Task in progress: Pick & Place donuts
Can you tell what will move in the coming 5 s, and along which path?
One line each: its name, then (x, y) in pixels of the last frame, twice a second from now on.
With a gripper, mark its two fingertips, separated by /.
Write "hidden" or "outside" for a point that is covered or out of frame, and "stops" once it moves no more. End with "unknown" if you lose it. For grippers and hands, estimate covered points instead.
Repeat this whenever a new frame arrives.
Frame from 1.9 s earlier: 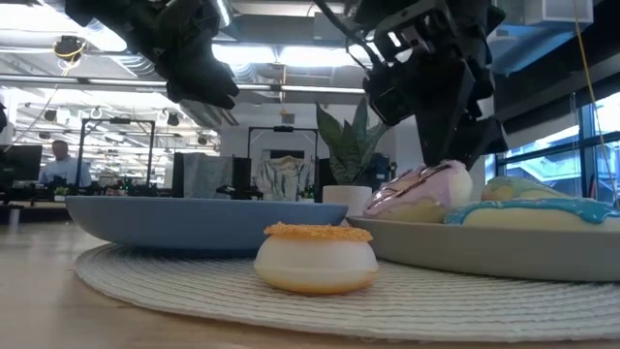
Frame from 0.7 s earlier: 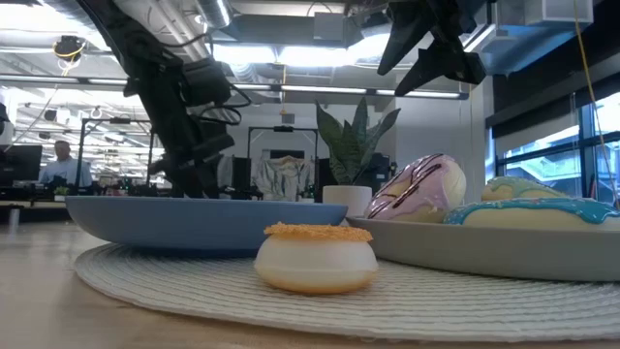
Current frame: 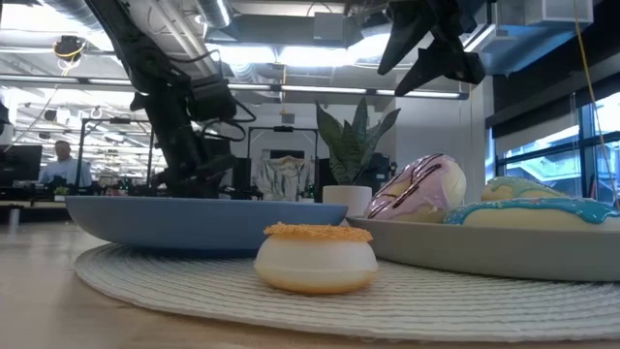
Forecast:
small white drizzled donut: hidden hidden (231, 186) (215, 112) (165, 184) (172, 204) (172, 204) hidden hidden hidden hidden
robot's left gripper: (202, 217)/(215, 217) (208, 217)/(215, 216) (227, 188)/(229, 186) (218, 120)/(218, 117) (171, 187)/(170, 185) (174, 209)/(174, 207) (174, 209)/(174, 206) (176, 197)/(175, 189) (113, 70)/(95, 49) outside outside

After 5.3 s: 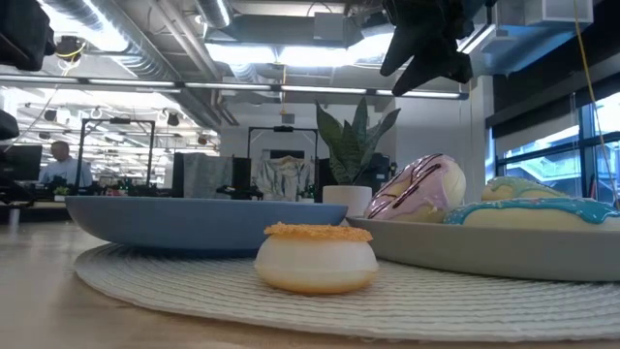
small chocolate-topped donut: hidden hidden (29, 122) (153, 129) (262, 174) (284, 199) (287, 202) (287, 202) hidden hidden hidden
robot's left gripper: outside outside outside (194, 153)/(193, 152) (271, 185)/(270, 185) (292, 206)/(292, 206) (292, 206)/(292, 206) (292, 205)/(292, 206) (291, 204)/(291, 207) (273, 198)/(270, 201) (280, 126)/(282, 111)

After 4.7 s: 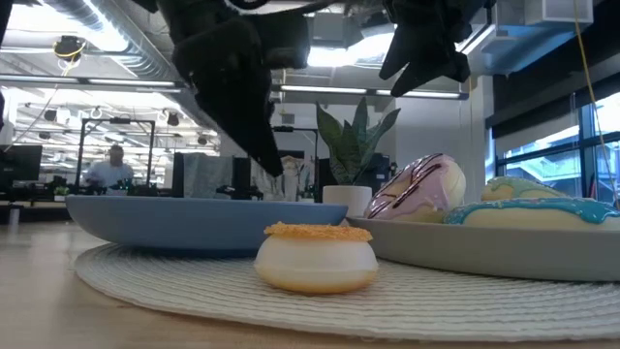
small orange-topped donut: (316, 259) (316, 259) (316, 259) (316, 259) (316, 259) (316, 259) (316, 259) (316, 259) (316, 259) (301, 256) (296, 249)
robot's left gripper: (279, 174)/(278, 173) (278, 108)/(284, 85) (296, 66)/(286, 32) (304, 115)/(285, 98) (302, 197)/(293, 198) (337, 168)/(330, 168) (338, 167)/(330, 166) (332, 177)/(310, 177) (336, 209)/(317, 212) (336, 240)/(322, 250) (316, 241)/(305, 254)

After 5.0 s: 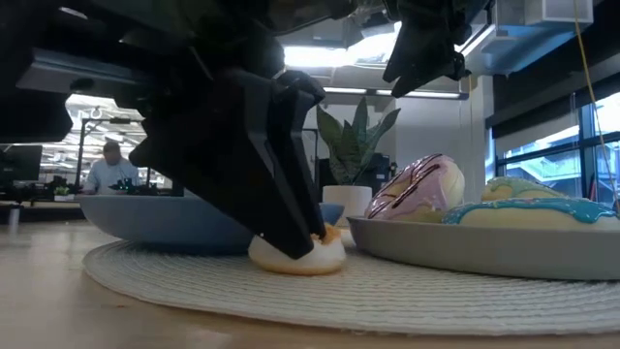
small orange-topped donut: (296, 249) (295, 249) (296, 193) (273, 122) (237, 161) (214, 193) (221, 191) (215, 209) hidden hidden hidden
robot's left gripper: (316, 241)/(305, 254) (312, 246)/(311, 248) (322, 178)/(322, 178) (304, 81)/(304, 81) (252, 150)/(252, 150) (234, 184)/(234, 184) (242, 180)/(242, 180) (244, 199)/(243, 200) (238, 204)/(236, 208) (239, 194)/(233, 202) (245, 28)/(244, 18)

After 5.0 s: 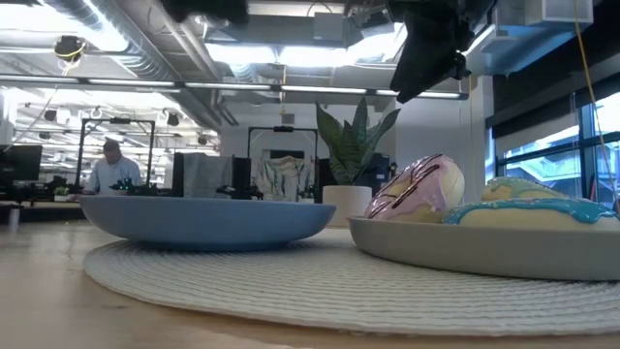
robot's left gripper: (245, 28)/(244, 18) outside (175, 43)/(172, 32) (170, 60)/(167, 50) (176, 80)/(173, 72) (179, 95)/(178, 89) stops
robot's right gripper: (393, 92)/(399, 101) (447, 28)/(442, 48) (480, 8)/(469, 32) (495, 14)/(480, 38) (484, 32)/(473, 53) (497, 38)/(484, 58) (495, 74)/(485, 90) stops

